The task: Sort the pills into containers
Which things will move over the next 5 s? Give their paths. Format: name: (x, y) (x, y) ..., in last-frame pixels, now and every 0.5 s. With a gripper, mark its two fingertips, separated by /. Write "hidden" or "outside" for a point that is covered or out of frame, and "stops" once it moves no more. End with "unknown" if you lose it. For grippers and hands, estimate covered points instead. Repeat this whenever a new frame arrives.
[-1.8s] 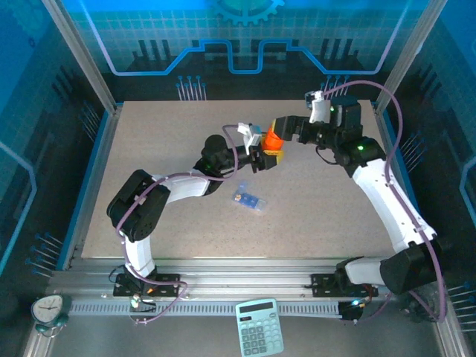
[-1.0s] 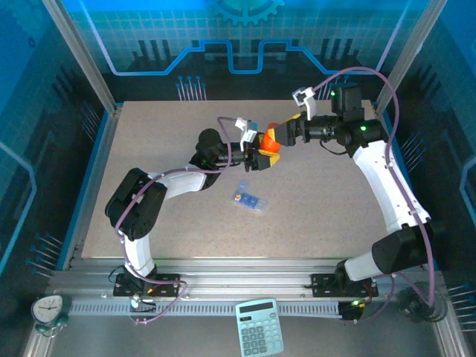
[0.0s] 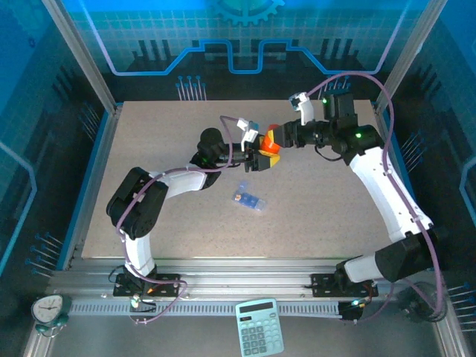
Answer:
robot's right gripper: (271, 134)/(280, 131) (271, 135)/(283, 135) (272, 133)/(292, 130) (273, 133)/(286, 128) (273, 134)/(283, 130) (273, 134)/(281, 131) (272, 136)/(282, 135) (270, 137)/(285, 138) (283, 126)/(303, 126) (274, 133)/(287, 130) (273, 136)/(283, 133)

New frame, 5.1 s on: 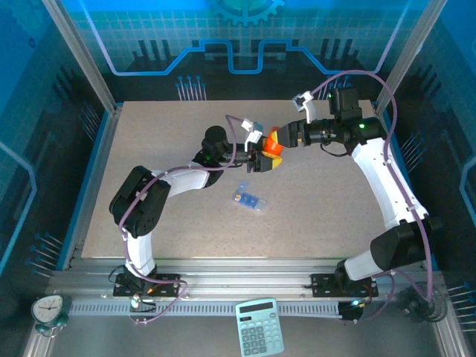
orange pill bottle: (274, 144) (274, 145) (273, 147) (274, 146) (275, 146) (274, 147) (274, 147) (274, 149) (274, 150) stops
robot's left gripper: (280, 150)/(281, 160) (281, 153)/(281, 162) (280, 155)/(280, 164) (281, 154)/(281, 163) (281, 154)/(281, 164) (281, 155)/(281, 164) (281, 154)/(281, 164) (281, 159)/(281, 168) (281, 157)/(281, 166) (279, 159)/(279, 169) (277, 159)/(277, 170)
robot's right gripper: (273, 137)/(283, 134) (275, 139)/(283, 137) (273, 139)/(283, 140) (276, 138)/(293, 140) (284, 128)/(298, 128) (273, 138)/(287, 135) (274, 139)/(282, 137) (275, 143)/(285, 144) (274, 141)/(290, 143) (294, 135)/(311, 136) (284, 143)/(299, 143)

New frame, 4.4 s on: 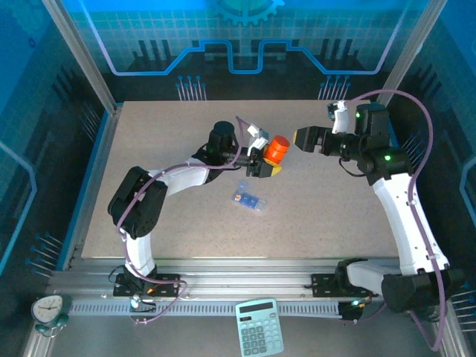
robot's right gripper: (295, 136)/(313, 138) (284, 142)/(299, 143) (278, 146)/(292, 146) (276, 150)/(285, 149) (274, 151)/(283, 153) (273, 150)/(285, 153) (281, 156)/(297, 155) (283, 143)/(298, 138) (280, 144)/(293, 140) (278, 145)/(288, 143) (276, 147)/(283, 145)

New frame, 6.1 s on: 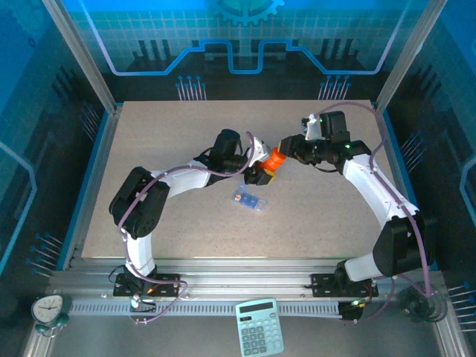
orange pill bottle: (274, 160) (274, 156) (275, 153) (275, 154) (275, 155) (274, 156) (274, 156) (272, 144) (271, 132) (269, 127) (269, 129)
robot's left gripper: (273, 165)/(276, 176) (277, 158)/(279, 170) (278, 156)/(278, 167) (277, 161)/(276, 171) (277, 161)/(276, 172) (276, 162)/(276, 173) (274, 164)/(276, 175) (276, 148)/(277, 159) (277, 134)/(277, 143) stops
robot's right gripper: (278, 149)/(285, 153) (293, 139)/(304, 145) (293, 131)/(309, 134) (278, 143)/(293, 143) (276, 146)/(289, 145) (276, 147)/(285, 147) (277, 149)/(286, 153) (300, 127)/(313, 134) (294, 121)/(306, 121) (273, 117)/(286, 115) (268, 117)/(280, 115)

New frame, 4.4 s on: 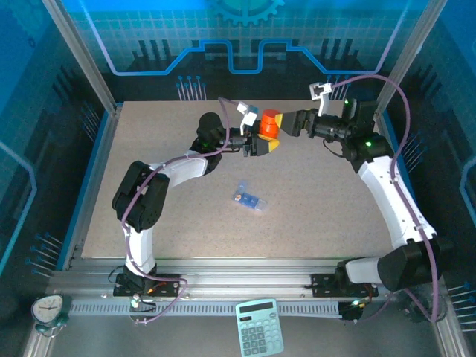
orange pill bottle: (269, 126) (269, 128) (270, 131) (271, 133) (273, 138) (273, 133) (271, 132) (271, 132) (271, 132) (274, 139) (275, 138)
robot's left gripper: (278, 134)/(277, 143) (278, 136)/(278, 145) (279, 139)/(278, 148) (279, 140)/(280, 149) (278, 141)/(284, 151) (278, 136)/(283, 146) (277, 138)/(279, 148) (280, 139)/(280, 150) (279, 140)/(279, 150) (279, 144)/(284, 154) (279, 141)/(285, 151)
robot's right gripper: (277, 118)/(289, 116) (268, 116)/(280, 114) (268, 121)/(276, 119) (270, 124)/(279, 123) (273, 127)/(283, 128) (279, 120)/(297, 123) (290, 118)/(305, 116) (272, 123)/(281, 115) (270, 125)/(275, 120) (272, 130)/(281, 128) (277, 126)/(292, 127)

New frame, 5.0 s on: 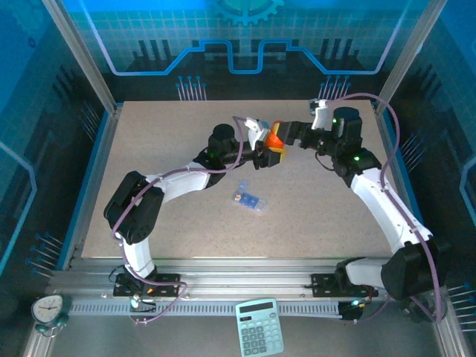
robot's left gripper: (280, 141)/(285, 151) (274, 134)/(277, 144) (278, 137)/(279, 148) (278, 139)/(279, 149) (278, 148)/(282, 157) (279, 144)/(283, 153) (279, 137)/(278, 147) (280, 141)/(279, 151) stops
robot's right gripper: (277, 126)/(292, 127) (289, 120)/(300, 117) (273, 119)/(282, 114) (270, 121)/(275, 118) (269, 131)/(277, 130) (277, 127)/(289, 126) (290, 118)/(302, 115) (272, 123)/(282, 117) (270, 126)/(276, 121) (270, 125)/(275, 122) (273, 129)/(280, 128)

